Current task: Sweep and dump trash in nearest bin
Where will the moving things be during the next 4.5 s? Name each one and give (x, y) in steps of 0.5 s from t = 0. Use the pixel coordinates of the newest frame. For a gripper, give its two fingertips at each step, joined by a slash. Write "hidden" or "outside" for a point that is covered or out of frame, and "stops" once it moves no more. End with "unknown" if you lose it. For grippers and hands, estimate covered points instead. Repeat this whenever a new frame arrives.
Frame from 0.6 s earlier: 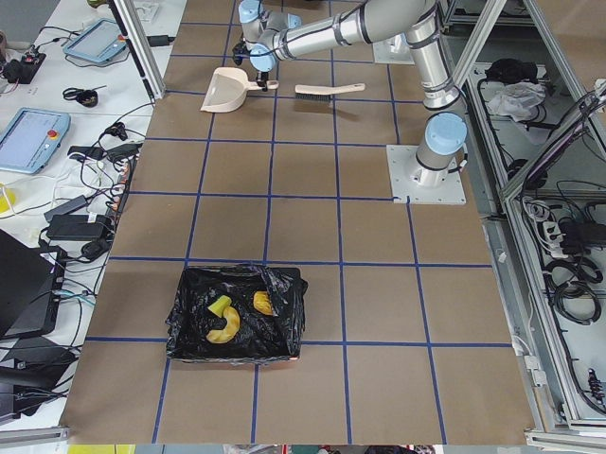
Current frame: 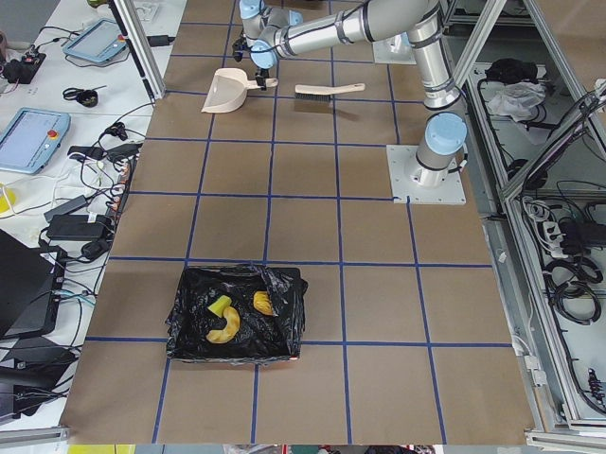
robot's left gripper: (265, 89)/(267, 77) (262, 85)/(266, 68) (257, 78)/(261, 62) (252, 80)/(255, 65) (250, 83)/(250, 67) (266, 71)/(264, 55) (279, 63)/(277, 45) (281, 67)/(280, 48) stops

